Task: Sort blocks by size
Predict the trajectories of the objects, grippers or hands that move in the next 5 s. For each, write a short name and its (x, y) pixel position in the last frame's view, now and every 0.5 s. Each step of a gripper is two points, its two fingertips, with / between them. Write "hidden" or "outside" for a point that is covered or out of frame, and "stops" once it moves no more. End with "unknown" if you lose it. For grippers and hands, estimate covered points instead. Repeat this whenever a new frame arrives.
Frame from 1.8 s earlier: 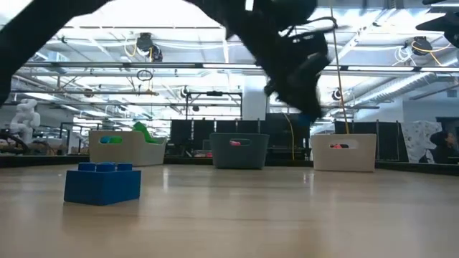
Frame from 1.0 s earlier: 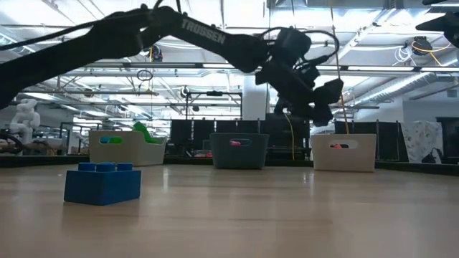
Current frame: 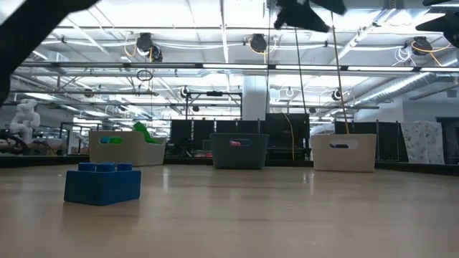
blue building block: (103, 184) (103, 184) (105, 184) (111, 184) (92, 183) (72, 183) (65, 180) (64, 180) (63, 175) (65, 174) (234, 134)
robot's left gripper: (331, 31)/(347, 14) (232, 45)/(227, 26) (127, 139)/(71, 141) (144, 191)/(91, 212) (136, 192)/(99, 211) (104, 182)/(92, 197) (95, 139)/(92, 146) (80, 141)/(75, 144) (62, 185)/(41, 201) (80, 188)/(67, 199) (225, 142)/(230, 143)

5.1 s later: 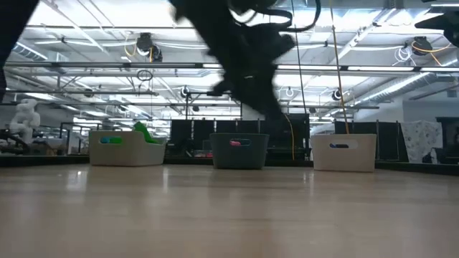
blue building block: (276, 124) (309, 106) hidden hidden hidden hidden hidden hidden hidden hidden hidden
robot's left gripper: (267, 123)/(273, 122) (313, 97)/(319, 94) (329, 124)/(336, 122) (329, 112)/(351, 105) outside outside (113, 56)/(124, 47) (86, 53)/(85, 37) (64, 28)/(57, 17) (82, 27)/(77, 17) (93, 23)/(85, 15)
robot's right gripper: (421, 2)/(415, 25) (421, 2)/(415, 26) (422, 2)/(415, 25) (422, 2)/(415, 25) outside outside/(446, 0) outside/(404, 16) outside/(401, 14) outside/(402, 15) outside/(401, 10) (401, 4)/(390, 24)

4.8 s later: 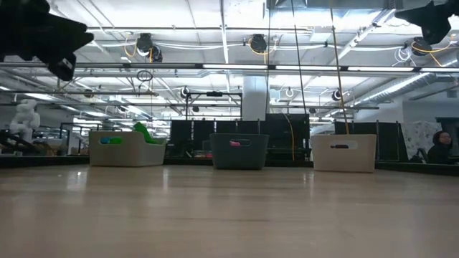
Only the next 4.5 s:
robot's left gripper: (92, 36)/(86, 28) (85, 24)/(75, 15) (77, 39)/(66, 30) (67, 37)/(55, 26) (20, 14)/outside stops
robot's right gripper: outside/(395, 15) (386, 4)/(371, 28) (371, 52)/(357, 72) (362, 63)/(352, 83) stops

